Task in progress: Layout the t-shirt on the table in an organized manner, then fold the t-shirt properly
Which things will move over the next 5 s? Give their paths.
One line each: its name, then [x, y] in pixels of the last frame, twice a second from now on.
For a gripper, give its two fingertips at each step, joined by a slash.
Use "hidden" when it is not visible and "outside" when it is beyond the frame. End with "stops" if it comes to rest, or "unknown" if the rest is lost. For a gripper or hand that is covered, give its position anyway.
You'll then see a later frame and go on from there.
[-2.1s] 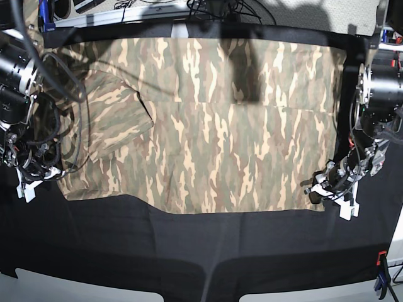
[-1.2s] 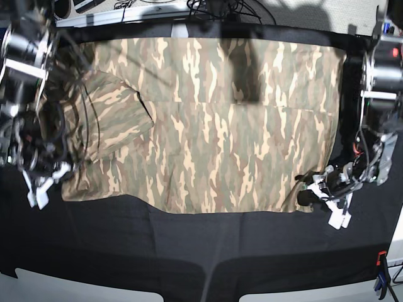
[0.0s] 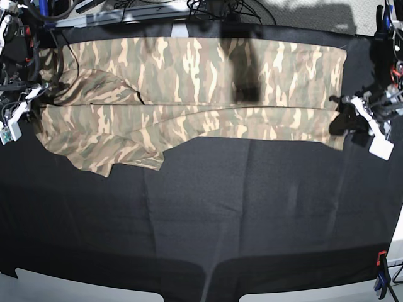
camouflage t-shirt: [178, 95] [178, 95] [178, 95] [178, 95] [178, 95] [178, 95] [179, 94] [179, 94] [180, 93] [185, 90] [186, 88]
robot's right gripper: [34, 118]/[33, 119] [39, 100]/[21, 106] [57, 171]/[40, 172] [104, 208]/[85, 212] [108, 178]/[89, 184] [110, 169]/[92, 174] [95, 170]/[95, 171] [101, 208]/[101, 208] [117, 145]/[117, 146] [79, 63]/[78, 63] [75, 66]/[74, 66]

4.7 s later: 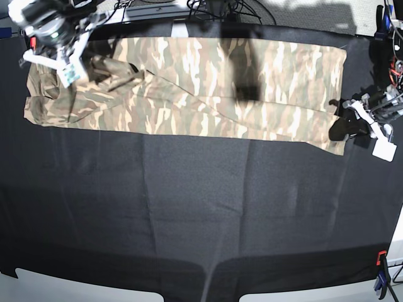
robot's left gripper: [331, 137]/[330, 137] [328, 122]/[328, 122] [324, 106]/[323, 106] [325, 112]/[324, 112] [328, 114]/[321, 110] [322, 119]/[315, 115] [320, 115]/[313, 111] [325, 115]/[317, 111] [338, 114]/[321, 109] [336, 130]/[320, 125] [354, 128]/[335, 124]
robot's right gripper: [77, 67]/[77, 67] [77, 68]/[77, 68] [59, 78]/[59, 78] [78, 70]/[78, 71] [97, 96]/[87, 100] [75, 116]/[67, 118] [69, 114]/[62, 114] [37, 141]/[30, 141] [1, 151]/outside [20, 156]/[14, 157] [83, 90]/[74, 92]

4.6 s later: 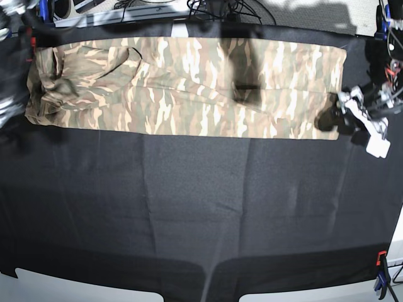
camouflage t-shirt: [186, 88] [186, 88] [186, 88] [186, 88] [186, 88] [187, 88] [200, 89] [213, 90] [231, 98] [232, 103] [221, 102]
robot's left gripper: [337, 133]/[320, 128] [361, 128]/[342, 124] [363, 133]/[345, 129] [369, 128]/[350, 125] [355, 112]/[344, 115] [331, 106]/[316, 103] [318, 97]/[306, 95] [328, 102]/[328, 102] [369, 138]/[368, 138] [362, 144]/[361, 144] [312, 127]/[311, 126]
robot's right gripper: [38, 146]/[31, 147] [87, 79]/[78, 81] [87, 82]/[80, 84] [86, 90]/[79, 92] stops

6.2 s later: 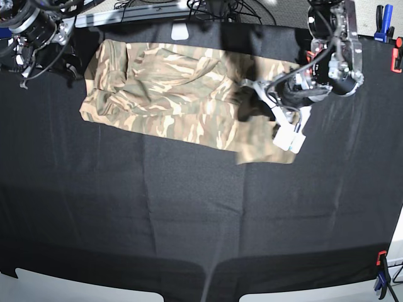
robot's left gripper: [237, 118]/[232, 116] [232, 126]/[215, 115] [296, 160]/[275, 147] [298, 141]/[277, 130] [276, 130]/[257, 117] [263, 86]/[244, 70] [261, 84]/[242, 68] [261, 84]/[242, 68] [257, 89]/[238, 72] [196, 74]/[180, 50] [152, 73]/[140, 52]
robot's right gripper: [87, 91]/[79, 94] [81, 102]/[69, 105] [82, 100]/[70, 104] [82, 100]/[70, 104] [88, 92]/[76, 96] [80, 96]/[62, 99] [68, 124]/[46, 124] [76, 142]/[63, 140] [71, 123]/[54, 120] [50, 110]/[33, 109] [50, 108]/[33, 107]

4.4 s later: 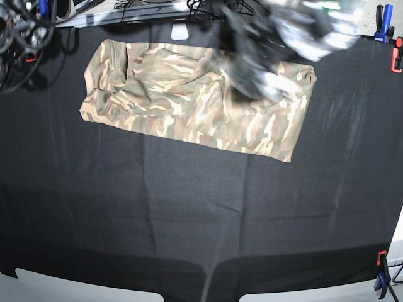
camouflage t-shirt: [196, 100] [196, 100] [196, 100] [196, 100] [201, 101] [216, 111] [237, 127] [257, 127] [265, 112] [263, 106] [259, 106]
robot's left gripper: [217, 88]/[199, 65] [151, 73]/[138, 51] [141, 75]/[133, 54] [146, 69]/[138, 49] [153, 72]/[153, 70] [159, 99]/[158, 98] [234, 139]/[232, 138] [257, 112]/[255, 111] [289, 94]/[288, 93] [307, 101]/[285, 92] [291, 120]/[267, 109]

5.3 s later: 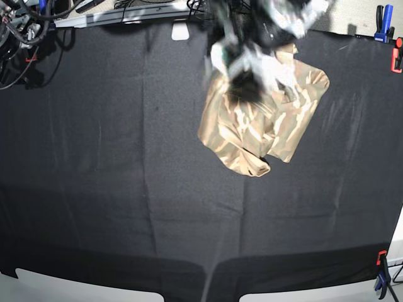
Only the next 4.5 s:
camouflage t-shirt: [259, 106] [259, 106] [261, 106] [262, 107] [266, 106] [270, 105] stops
robot's left gripper: [223, 105]/[203, 86] [222, 107]/[206, 91] [225, 102]/[210, 86] [246, 112]/[233, 99] [279, 111]/[278, 110] [313, 106]/[312, 105] [340, 104]/[323, 98] [354, 80]/[334, 75] [386, 52]/[367, 47] outside
robot's right gripper: [48, 110]/[30, 109] [48, 110]/[31, 109] [48, 110]/[31, 109] [48, 110]/[31, 109] [48, 110]/[31, 109] [48, 110]/[31, 109] [51, 97]/[33, 97] [59, 43]/[39, 46] [61, 27]/[41, 30] [64, 24]/[44, 27]

